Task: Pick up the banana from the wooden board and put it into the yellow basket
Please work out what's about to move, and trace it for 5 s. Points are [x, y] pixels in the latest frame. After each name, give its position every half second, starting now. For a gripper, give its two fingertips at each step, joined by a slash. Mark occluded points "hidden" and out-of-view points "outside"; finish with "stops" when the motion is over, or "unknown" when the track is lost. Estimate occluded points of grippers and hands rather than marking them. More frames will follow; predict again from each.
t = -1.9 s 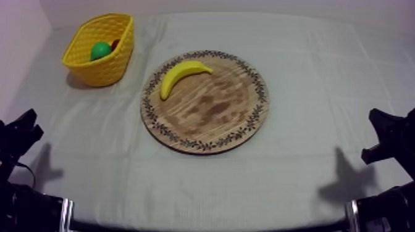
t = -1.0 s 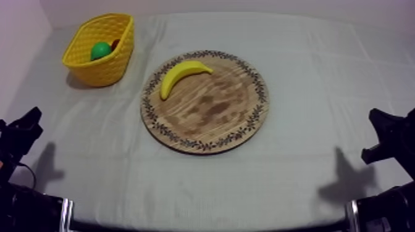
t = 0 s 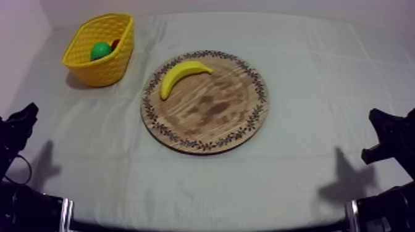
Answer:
robot's left gripper: [32, 111]/[32, 111] [19, 66]/[19, 66] [36, 20]/[36, 20] [77, 4]/[77, 4] [116, 12]/[116, 12] [147, 40]/[147, 40] [151, 52]/[157, 57] [142, 56]/[167, 78] [146, 69]/[171, 90] [157, 71]/[179, 90] [160, 74]/[177, 87]

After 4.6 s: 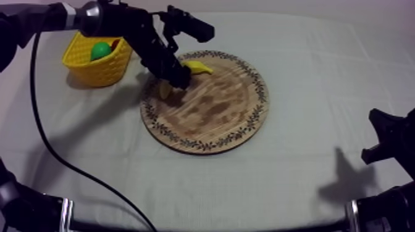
yellow banana: [181, 73] [181, 72] [181, 72] [177, 59] [171, 38] [164, 17] [142, 22] [120, 28] [98, 34] [110, 47] hidden
robot's left gripper: [157, 72]/[180, 90] [162, 74]/[177, 85] [165, 76]/[175, 83] [167, 69]/[176, 76] [174, 57]/[186, 65] [146, 25]/[159, 28] [94, 28]/[106, 28] [84, 35]/[95, 34] [85, 47]/[96, 46] [74, 42]/[101, 41] [73, 39]/[85, 39]

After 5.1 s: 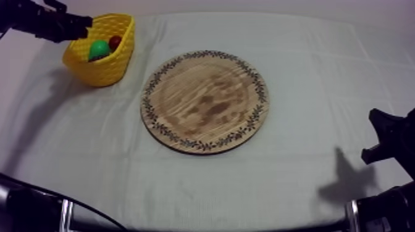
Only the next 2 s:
robot's left gripper: [73, 41]/[83, 41] [62, 73]/[63, 73] [50, 115]/[50, 115] [38, 120]/[38, 120] [30, 119]/[30, 119]

